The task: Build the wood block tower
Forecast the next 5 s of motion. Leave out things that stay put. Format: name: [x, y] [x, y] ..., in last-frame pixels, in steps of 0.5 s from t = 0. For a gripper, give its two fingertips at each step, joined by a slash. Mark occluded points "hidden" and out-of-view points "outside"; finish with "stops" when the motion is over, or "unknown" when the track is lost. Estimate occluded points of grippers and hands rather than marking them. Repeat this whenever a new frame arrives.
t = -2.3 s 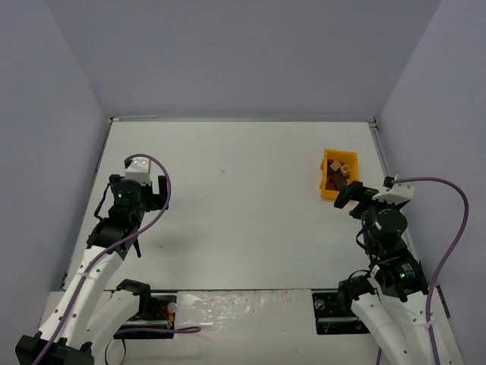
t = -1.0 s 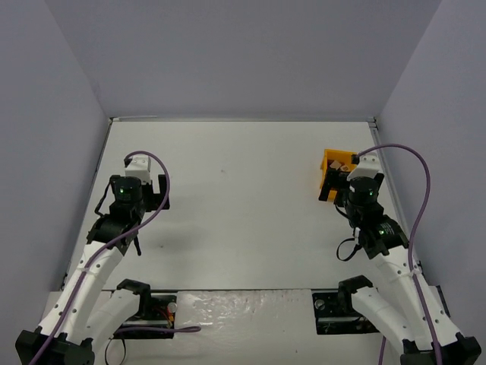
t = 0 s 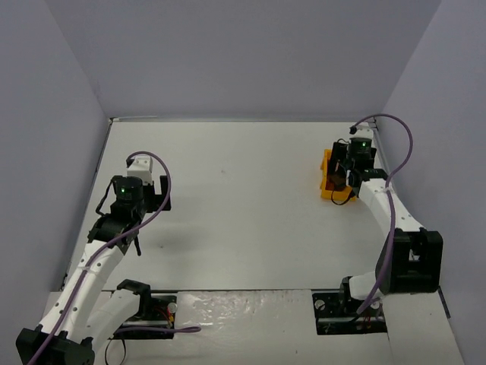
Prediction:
yellow plastic bin: [339, 175] [339, 175] [339, 175] [336, 174] [333, 176] [332, 176] [324, 174] [317, 180] [310, 185] [302, 188] [299, 190]
light wood cube with marking: hidden [345, 170] [345, 170] [341, 170] [337, 170] [336, 170] [327, 167] hidden hidden hidden hidden
plain light wood cube: [335, 166] [335, 166] [335, 166] [331, 165] [327, 166] [325, 167] [317, 165] [309, 171] hidden hidden hidden
dark brown rectangular block: [339, 180] [339, 180] [339, 180] [335, 179] [332, 181] [331, 181] [325, 179] [321, 185] hidden hidden hidden
dark brown arch block: [334, 176] [334, 176] [334, 176] [330, 175] [327, 176] [325, 176] [319, 175] [313, 180] hidden hidden hidden
small red-brown cube: hidden [330, 163] [330, 163] [327, 163] [322, 164] [321, 164] [312, 164] hidden hidden hidden hidden
red-brown triangular block: [330, 185] [330, 185] [330, 185] [327, 184] [324, 186] [323, 186] [318, 187] [315, 193] hidden hidden hidden
robot's right gripper: [335, 166]/[357, 169] [349, 164]/[364, 167] [350, 168]/[358, 169] [351, 164]/[353, 165] [345, 165]/[349, 165] [343, 167]/[348, 167] [337, 164]/[340, 164] [323, 166]/[326, 165] [312, 169]/[315, 167] [300, 174]/[303, 172] [291, 181]/[296, 178]

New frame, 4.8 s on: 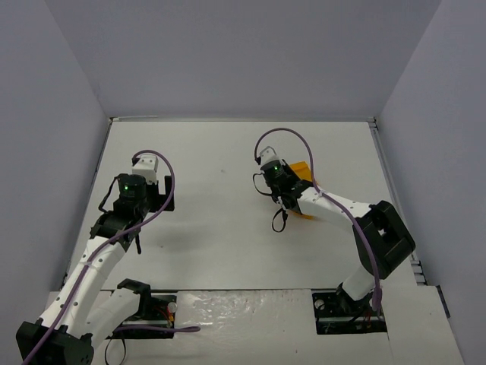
dark brown rectangular block: hidden hidden hidden [301, 205] [301, 205] [301, 205] [300, 206] [300, 208] [298, 215] [295, 220] [295, 220]
robot's left gripper: [140, 193]/[170, 194] [140, 193]/[170, 194] [143, 194]/[173, 195] [146, 194]/[176, 196] stops
robot's right gripper: [293, 179]/[297, 176] [287, 186]/[296, 178] [281, 176]/[308, 164] [283, 178]/[309, 169] [287, 179]/[313, 172] [288, 183]/[309, 177] [288, 183]/[308, 177] [288, 184]/[307, 176] [292, 183]/[312, 175] stops

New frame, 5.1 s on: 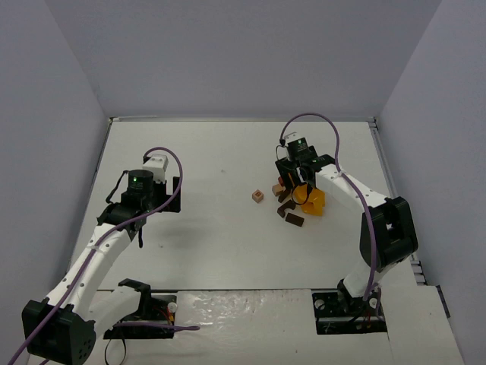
yellow plastic bin: [308, 189] [308, 188] [311, 183] [307, 161] [297, 149] [291, 156] [288, 169] [288, 179] [289, 179] [306, 169] [330, 156]
small red-brown cube: [282, 180] [277, 178] [277, 168] [278, 158] hidden hidden hidden hidden hidden hidden [264, 192]
robot's right gripper: [292, 183]/[312, 174] [294, 182]/[314, 173] [298, 180]/[319, 172] [293, 145]/[312, 133] [280, 147]/[291, 130] [277, 158]/[285, 140] [276, 173]/[281, 153] [276, 187]/[279, 166] [277, 191]/[280, 169] [299, 159]/[315, 142] [326, 149]/[340, 152]

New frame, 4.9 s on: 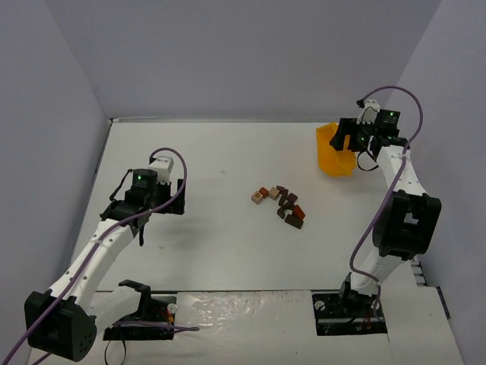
yellow plastic bin: [336, 150] [322, 172] [331, 173] [331, 173] [331, 173] [350, 151] [357, 150] stops
robot's left gripper: [155, 198]/[183, 201] [156, 198]/[184, 201] [156, 198]/[184, 201] [156, 198]/[184, 201] [155, 198]/[183, 202] [155, 199]/[183, 202] [154, 199]/[182, 202] [149, 192]/[178, 195] [160, 181]/[190, 181] [187, 192]/[214, 194] [208, 194]/[233, 198]
robot's right gripper: [330, 142]/[348, 142] [321, 157]/[331, 165] [339, 146]/[361, 152] [319, 153]/[339, 152] [311, 170]/[321, 169] [338, 147]/[341, 146] [328, 138]/[352, 134] [347, 137]/[382, 140] [327, 177]/[358, 180] [322, 183]/[352, 186] [318, 185]/[347, 188]

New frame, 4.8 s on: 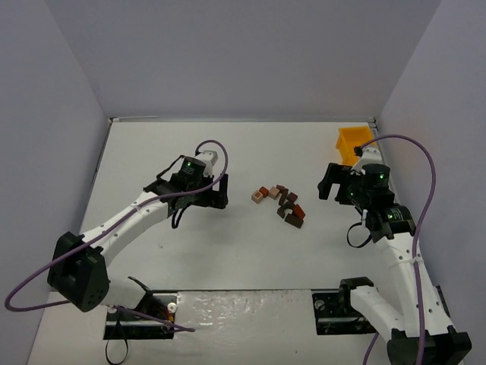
dark brown arch block: [286, 208] [286, 208] [286, 208] [286, 208] [286, 208] [286, 208] [286, 208] [286, 208] [284, 208] [252, 200] hidden
robot's left gripper: [201, 197]/[228, 201] [214, 191]/[239, 196] [224, 190]/[249, 195] [228, 185]/[253, 191] [250, 188]/[271, 197] [270, 200]/[283, 206] [275, 206]/[285, 211] [278, 203]/[287, 209] [279, 207]/[284, 210] [250, 197]/[254, 199] [198, 194]/[202, 196]
robot's right gripper: [319, 185]/[348, 187] [315, 186]/[343, 187] [312, 187]/[340, 188] stops

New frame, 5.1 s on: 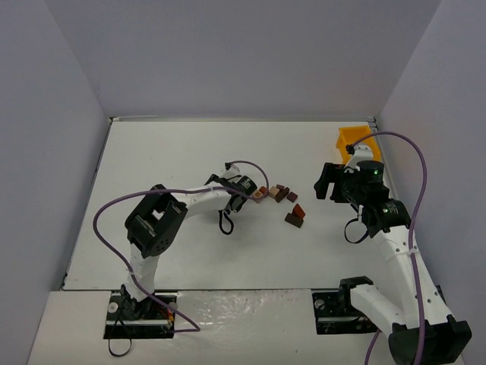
dark brown arch block: hidden hidden hidden hidden [207, 206] [207, 206] [207, 206] [205, 205] [194, 194] [194, 191] [194, 188]
robot's left gripper: [196, 195]/[200, 197] [199, 202]/[202, 203] [199, 205]/[208, 207] [204, 206]/[214, 208] [195, 186]/[220, 187] [200, 199]/[221, 203] [202, 205]/[216, 208] [202, 206]/[209, 207] [192, 194]/[198, 197] [192, 190]/[196, 195] [192, 186]/[196, 191]

